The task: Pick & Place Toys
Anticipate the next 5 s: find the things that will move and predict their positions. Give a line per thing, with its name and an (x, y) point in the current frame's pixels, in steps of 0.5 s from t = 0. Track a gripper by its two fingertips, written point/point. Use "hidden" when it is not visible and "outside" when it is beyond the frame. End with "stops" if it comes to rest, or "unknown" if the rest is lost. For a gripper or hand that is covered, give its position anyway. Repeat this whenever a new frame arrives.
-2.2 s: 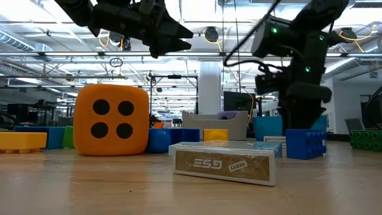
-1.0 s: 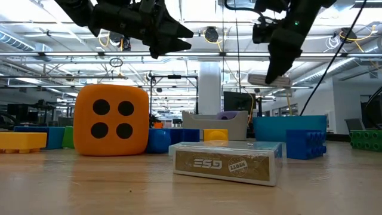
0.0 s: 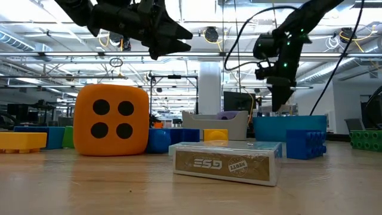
robot's left gripper: (191, 47)/(192, 36) (190, 50)/(191, 39) (190, 49)/(191, 38) (190, 50)/(191, 38) (179, 34)/(179, 23) (173, 33)/(171, 19) (178, 47)/(171, 31) (116, 90)/(113, 81) (105, 110)/(122, 104) (98, 133)/(116, 130) (95, 141)/(112, 140)
robot's right gripper: (275, 110)/(279, 108) (278, 125)/(282, 122) (280, 131)/(283, 128) (277, 115)/(281, 111) (259, 68)/(263, 76) (251, 58)/(249, 71) (238, 52)/(233, 73) (221, 80)/(217, 93) (210, 105)/(210, 114) stops

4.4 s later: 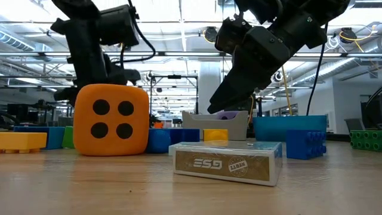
robot's left gripper: (99, 129)/(117, 126) (95, 141)/(112, 140) (102, 140)/(108, 140) (114, 101)/(120, 100) (111, 86)/(116, 86) (100, 106)/(105, 107) (104, 118)/(110, 119) (105, 120)/(111, 121) stops

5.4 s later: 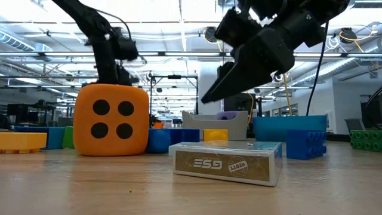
small yellow block: (215, 139) (215, 139) (215, 139) (218, 136) (226, 139) (226, 139) (223, 117) (219, 80) (215, 44) (217, 47) (218, 48)
robot's left gripper: (107, 112)/(123, 111) (146, 58)/(154, 46) (163, 34)/(161, 11) (165, 30)/(161, 5) (165, 31)/(161, 8) (165, 32)/(161, 9) (164, 35)/(161, 12) (166, 41)/(163, 18) (196, 49)/(200, 21) (214, 59)/(220, 30) (215, 54)/(218, 38)
robot's right gripper: (210, 99)/(203, 103) (202, 69)/(199, 74) (215, 89)/(206, 93) (207, 130)/(204, 127) (217, 142)/(213, 137) (224, 155)/(223, 149) (217, 145)/(216, 142) (208, 45)/(207, 49) (210, 44)/(211, 45) (213, 49)/(214, 48) (213, 50)/(214, 48)

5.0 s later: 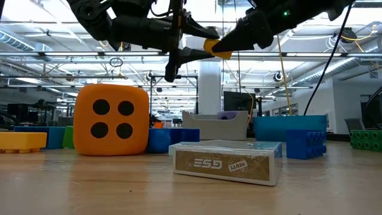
small yellow block: (218, 48) (221, 50) (198, 57) (184, 60) hidden hidden hidden hidden hidden hidden hidden
blue studded brick: (306, 144) (306, 144) (306, 144) (306, 144) (306, 144) (306, 144) (306, 144) (306, 144) (306, 144) (301, 145) (296, 146)
robot's left gripper: (215, 54)/(218, 38) (215, 51)/(217, 40) (210, 51)/(212, 41) (156, 64)/(161, 60) (108, 92)/(113, 92) (99, 113)/(104, 114) (98, 115)/(107, 116) (131, 90)/(138, 86) (169, 51)/(170, 38) (177, 35)/(177, 22) (178, 36)/(177, 23)
robot's right gripper: (213, 50)/(214, 48) (212, 48)/(214, 46) (221, 25)/(222, 25) (240, 33)/(238, 37) (249, 58)/(248, 63) (249, 59)/(249, 65) (249, 59)/(249, 65) (248, 56)/(247, 61) (251, 54)/(247, 63) (239, 64)/(228, 72) (310, 106)/(275, 106)

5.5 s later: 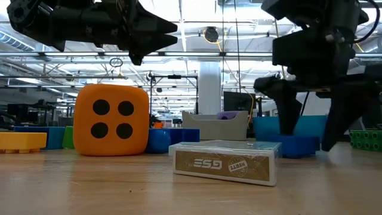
blue studded brick: (292, 146) (286, 146) (230, 45) (222, 51) (221, 51) (224, 50) (226, 49) (226, 48) (207, 36) hidden hidden
robot's left gripper: (178, 38)/(177, 27) (177, 40)/(177, 29) (181, 41)/(183, 27) (195, 37)/(198, 22) (225, 47)/(229, 32) (226, 49)/(230, 35) (225, 55)/(229, 42) (225, 54)/(228, 45) (213, 39)/(215, 32) (147, 61)/(151, 59) (112, 86)/(116, 86)
robot's right gripper: (324, 149)/(287, 142) (307, 149)/(287, 145) (242, 57)/(235, 52) (232, 61)/(228, 55) (230, 62)/(227, 55) (231, 57)/(229, 50) (232, 54)/(231, 47) (232, 56)/(229, 48) (235, 45)/(232, 34) (245, 41)/(246, 39) (247, 54)/(245, 58)

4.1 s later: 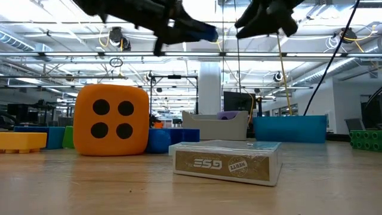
robot's left gripper: (203, 37)/(206, 30) (136, 69)/(140, 67) (111, 88)/(115, 88) (106, 108)/(108, 109) (102, 116)/(106, 118) (103, 111)/(109, 113) (141, 91)/(147, 86) (163, 63)/(164, 52) (164, 65)/(167, 56) stops
robot's right gripper: (237, 38)/(236, 28) (247, 49)/(248, 47) (246, 51)/(245, 56) (248, 53)/(246, 59) (248, 53)/(246, 59) (248, 53)/(246, 59) (248, 53)/(246, 59) (236, 70)/(234, 72) (198, 121)/(198, 112) (194, 136)/(196, 124) (191, 136)/(192, 129)

